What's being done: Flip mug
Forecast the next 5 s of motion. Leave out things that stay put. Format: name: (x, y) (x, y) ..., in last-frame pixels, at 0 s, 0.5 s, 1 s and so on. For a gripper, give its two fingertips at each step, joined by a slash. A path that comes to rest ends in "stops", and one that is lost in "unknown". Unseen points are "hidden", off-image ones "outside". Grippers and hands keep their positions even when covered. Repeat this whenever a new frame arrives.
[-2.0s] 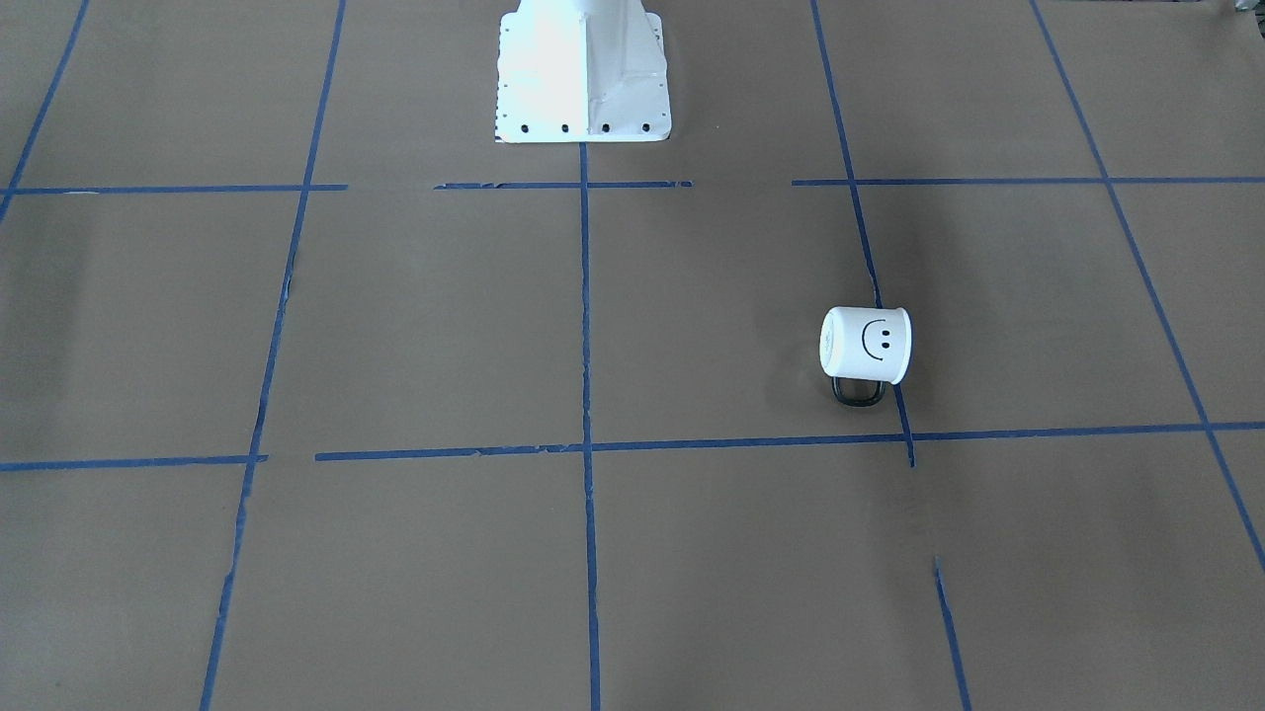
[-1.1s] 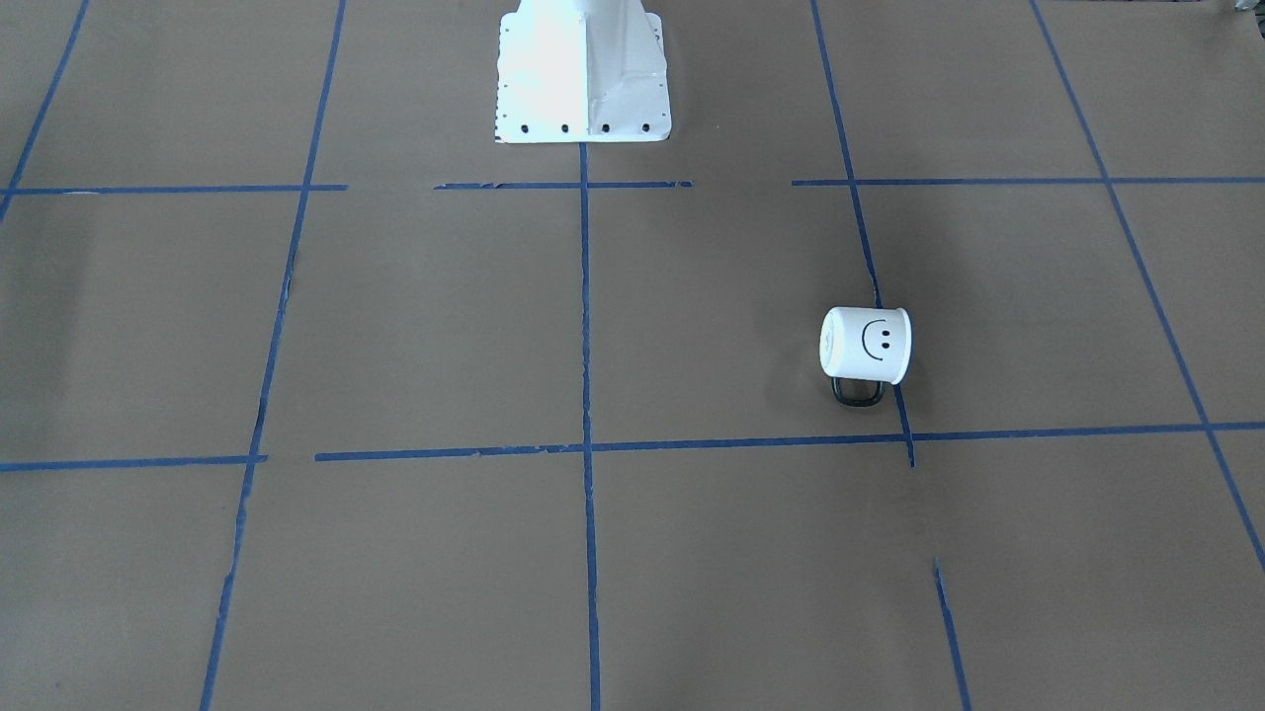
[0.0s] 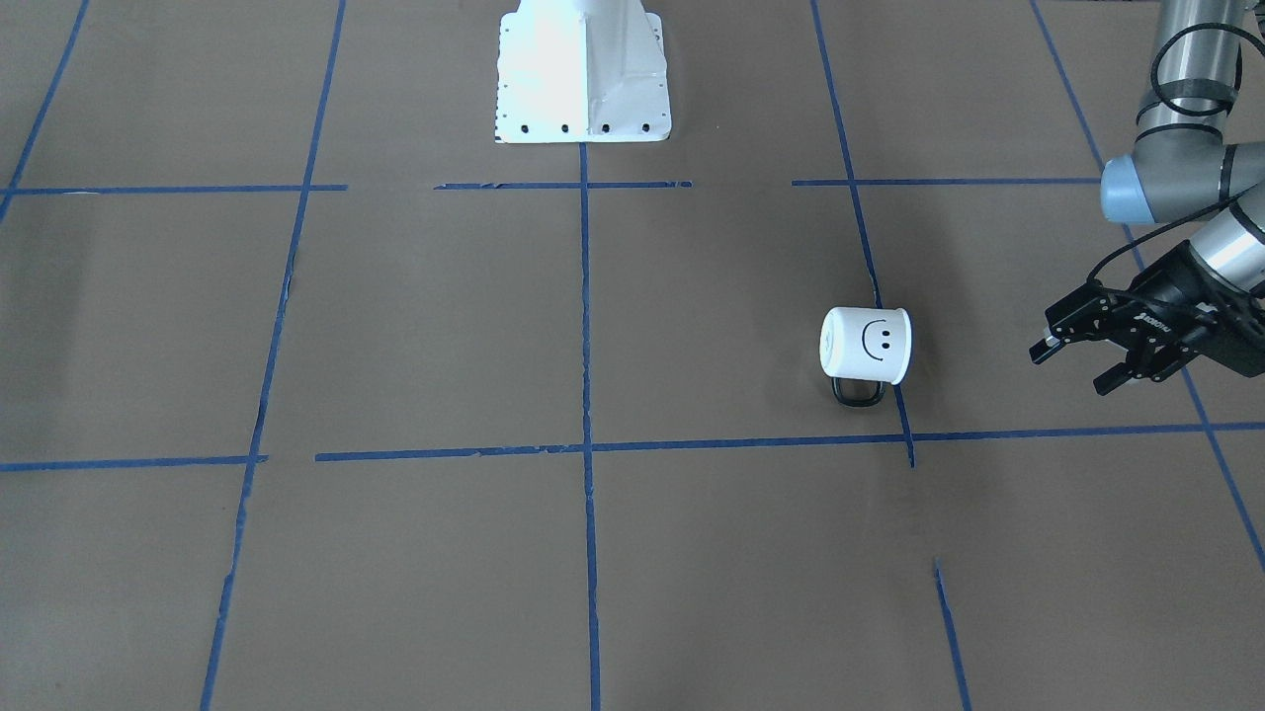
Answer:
white smiley mug with black handle: (864, 348) (864, 348) (864, 348) (864, 348) (864, 348) (861, 347) (858, 346) (832, 327) (801, 305) (763, 287) (690, 294)
robot's left gripper: (1089, 386)/(1029, 358) (1021, 357)/(978, 339) (972, 341)/(941, 328) (921, 346)/(890, 331) (898, 349)/(866, 334) (886, 348)/(859, 336) (868, 342)/(857, 337) (840, 312)/(838, 311) (804, 282)/(802, 282) (759, 284)/(757, 283) (666, 291)/(663, 290)

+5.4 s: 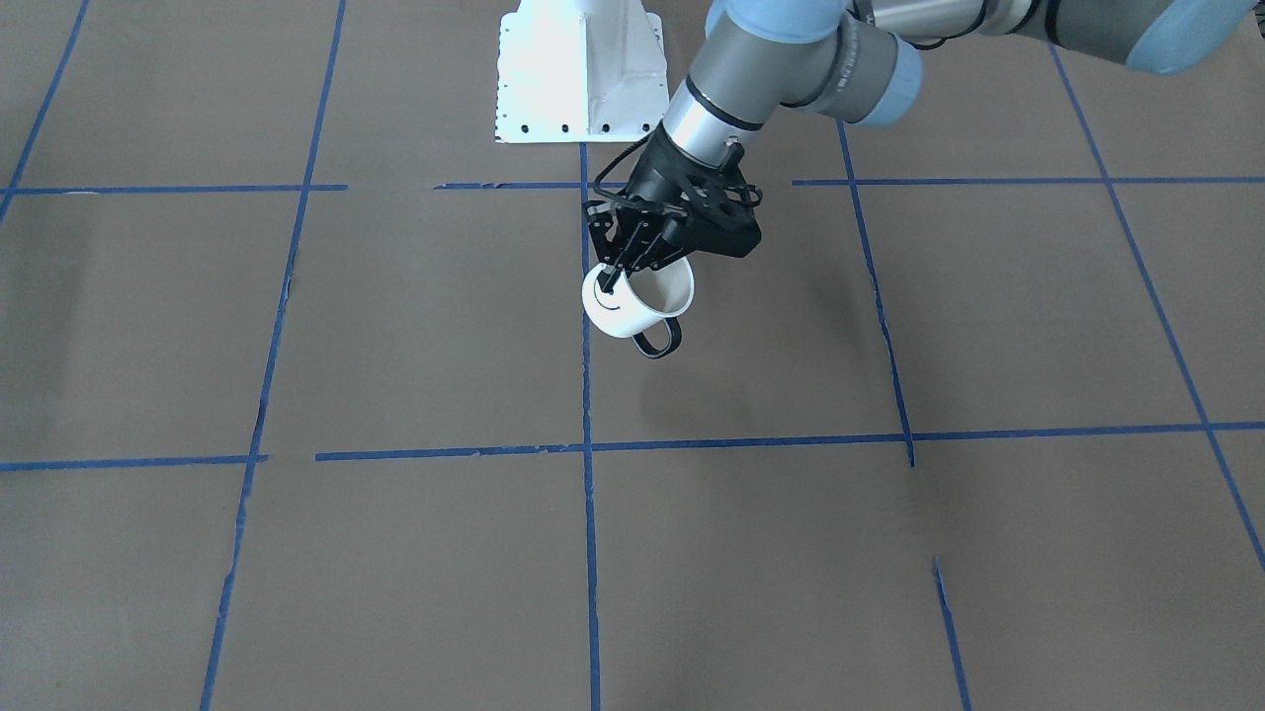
white smiley mug with black handle: (638, 298) (616, 291) (607, 297) (599, 305) (591, 311) (585, 315) stops
robot's left gripper: (613, 289)/(609, 288) (581, 287)/(576, 287) (569, 303)/(564, 302) (566, 306)/(562, 306) (562, 313)/(555, 313) (576, 313)/(533, 311) (578, 291)/(506, 285) (623, 282)/(543, 266) (790, 330)/(703, 300) (1018, 393)/(929, 351) (1224, 389)/(1135, 356)

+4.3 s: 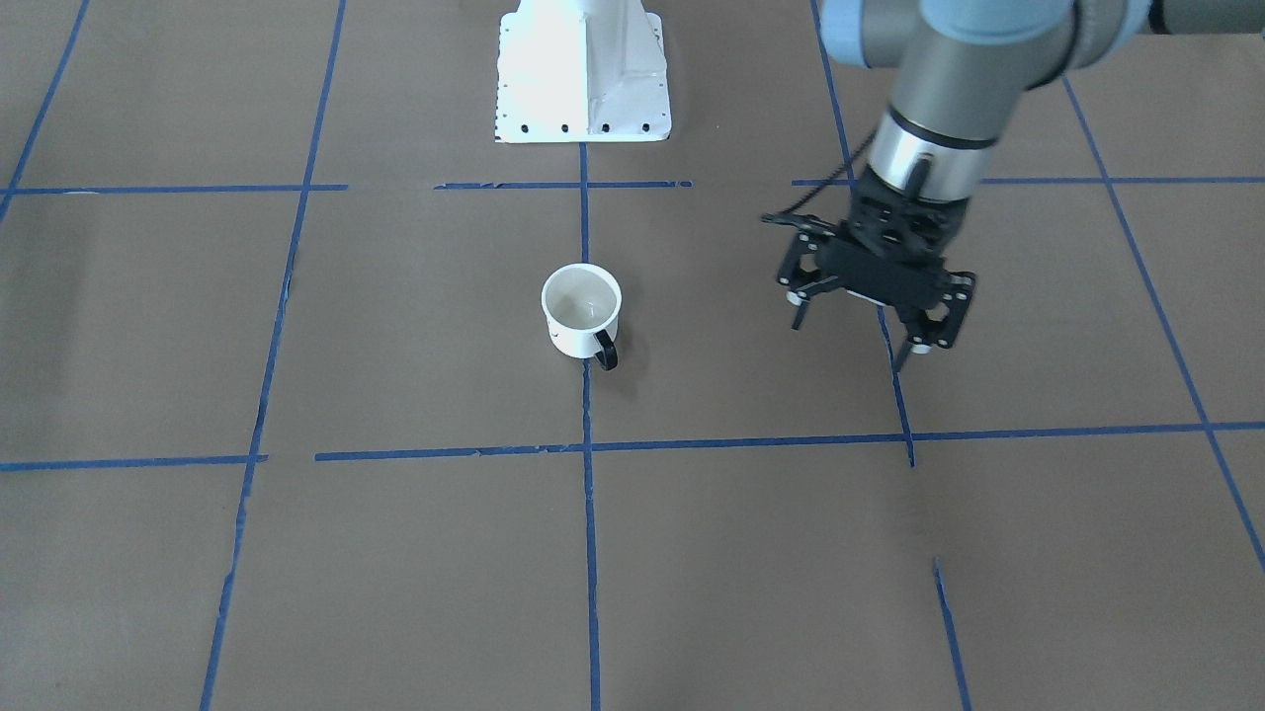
robot's left gripper: (918, 370)/(828, 331) (1150, 404)/(1059, 364) outside/(1240, 346) outside outside outside stops

